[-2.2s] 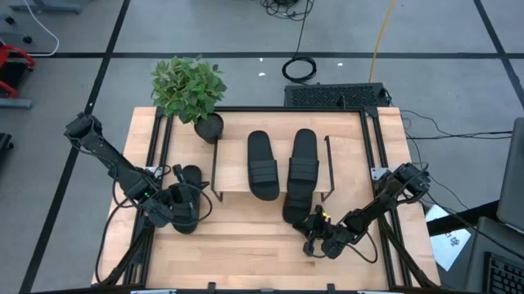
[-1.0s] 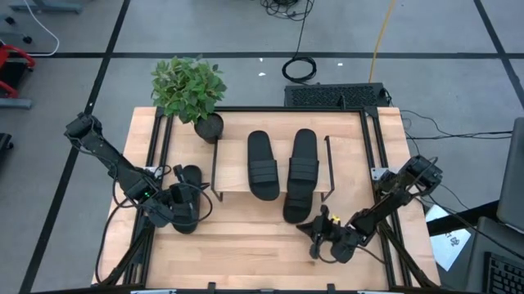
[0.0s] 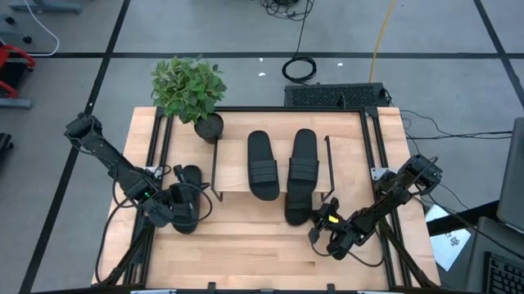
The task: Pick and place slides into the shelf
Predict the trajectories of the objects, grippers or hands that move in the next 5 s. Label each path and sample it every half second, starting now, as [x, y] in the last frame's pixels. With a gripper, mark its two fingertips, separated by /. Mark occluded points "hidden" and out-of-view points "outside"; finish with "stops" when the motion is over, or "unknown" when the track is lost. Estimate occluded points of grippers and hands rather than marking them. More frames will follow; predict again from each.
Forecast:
robot's left gripper: [210, 184]/[211, 185] [211, 184]/[211, 185] [208, 194]/[208, 195] [209, 219]/[209, 219] [195, 204]/[195, 204] [190, 184]/[190, 184] [196, 190]/[196, 190] [201, 180]/[201, 181] [195, 168]/[195, 168] [196, 188]/[196, 188] [217, 168]/[217, 168]
robot's right gripper: [304, 211]/[304, 211] [298, 222]/[298, 222] [313, 235]/[313, 235] [322, 212]/[322, 212] [333, 193]/[333, 193] [332, 193]/[332, 193] [336, 196]/[336, 196] [342, 183]/[342, 183] [338, 178]/[338, 178] stops

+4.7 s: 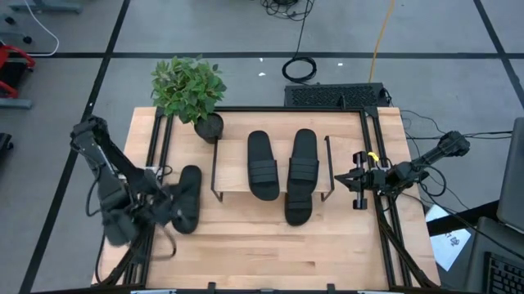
robot's left gripper: [198, 181]/[198, 181] [228, 169]/[228, 169] [206, 159]/[206, 159] [201, 177]/[201, 177] [192, 185]/[192, 185] [178, 193]/[178, 193] [182, 192]/[181, 193] [179, 197]/[180, 198] [184, 189]/[185, 198] [185, 191]/[187, 206] [185, 190]/[186, 205]

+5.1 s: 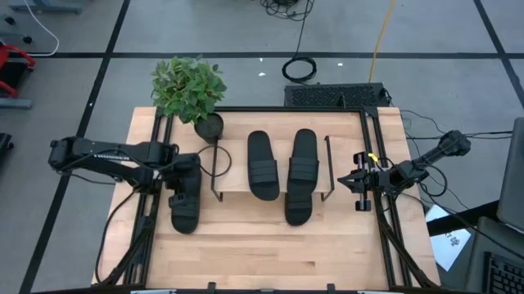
black slide sandal: [187, 199] [187, 199] [187, 200] [185, 198] [190, 209] [210, 239] [234, 249] [235, 246] [239, 240] stops
robot's left gripper: [184, 191]/[185, 205] [184, 190]/[185, 205] [184, 199]/[184, 208] [185, 203]/[185, 203] [194, 222]/[194, 222] [209, 269]/[209, 269] [227, 267]/[227, 267] [228, 257]/[228, 257] [235, 244]/[234, 245] [241, 233]/[237, 241] [236, 242]/[231, 250]

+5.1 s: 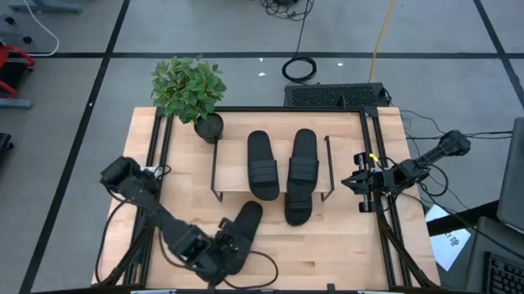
black slide sandal: [241, 238] [241, 238] [241, 238] [241, 238] [242, 234] [251, 218] [257, 200] [259, 195] stops
robot's left gripper: [234, 245]/[230, 253] [236, 250]/[234, 261] [236, 252]/[234, 268] [238, 243]/[236, 256] [241, 237]/[240, 241] [250, 222]/[250, 223] [256, 200]/[256, 200] [260, 197]/[260, 197] [260, 198]/[260, 200] [260, 196]/[261, 205] [262, 201]/[263, 209]

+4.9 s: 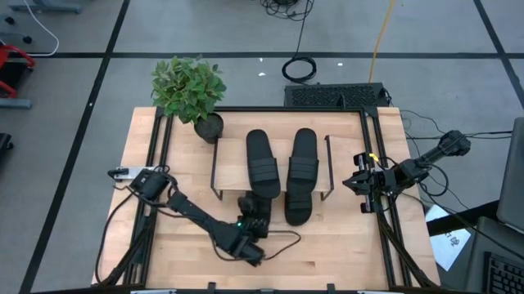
robot's left gripper: [261, 200]/[262, 208] [260, 210]/[261, 216] [260, 244]/[259, 246] [259, 235]/[259, 235] [257, 226]/[257, 226] [262, 238]/[262, 238] [280, 214]/[280, 214] [281, 203]/[281, 203] [272, 199]/[272, 199] [270, 203]/[270, 203] [251, 217]/[251, 217]

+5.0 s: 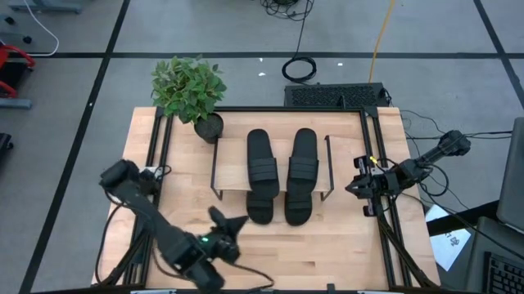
robot's left gripper: [251, 217]/[251, 217] [231, 179]/[231, 179] [239, 186]/[239, 186] [212, 167]/[212, 167] [202, 177]/[202, 177] [201, 170]/[201, 170] [207, 182]/[207, 182] stops
robot's right gripper: [347, 188]/[347, 188] [345, 184]/[345, 184] [333, 174]/[333, 174] [337, 174]/[337, 174] [342, 171]/[342, 171] [336, 175]/[336, 175] stops

